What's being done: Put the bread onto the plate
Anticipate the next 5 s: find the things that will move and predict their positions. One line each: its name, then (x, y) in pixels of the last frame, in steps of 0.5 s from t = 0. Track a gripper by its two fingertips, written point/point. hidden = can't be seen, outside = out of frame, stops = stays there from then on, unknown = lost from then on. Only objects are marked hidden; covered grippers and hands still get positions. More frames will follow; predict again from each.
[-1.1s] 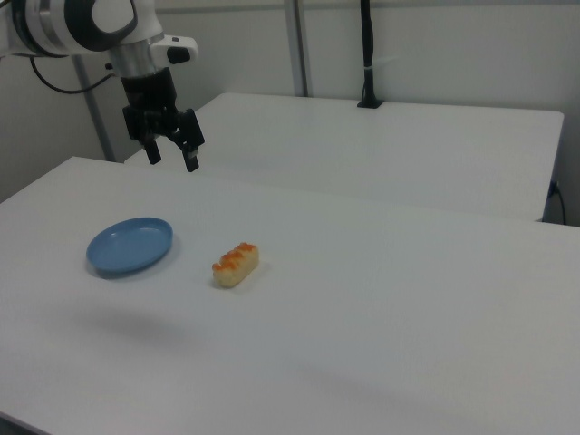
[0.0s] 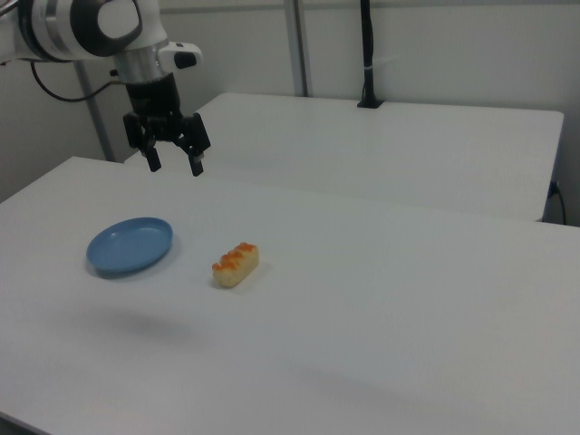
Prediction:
toasted bread roll: (236, 265) (236, 265) (236, 265) (235, 265) (234, 265) (216, 260) (178, 248) (141, 237) (134, 238) stops
gripper: (197, 174)/(158, 171) (228, 208)/(191, 204) (251, 254)/(218, 247) (252, 262)/(222, 254) (247, 270)/(224, 264) (241, 262)/(226, 257) (181, 229)/(168, 225) (136, 235)/(122, 231) (145, 240)/(123, 235) (149, 229)/(122, 222) (152, 200)/(124, 196)

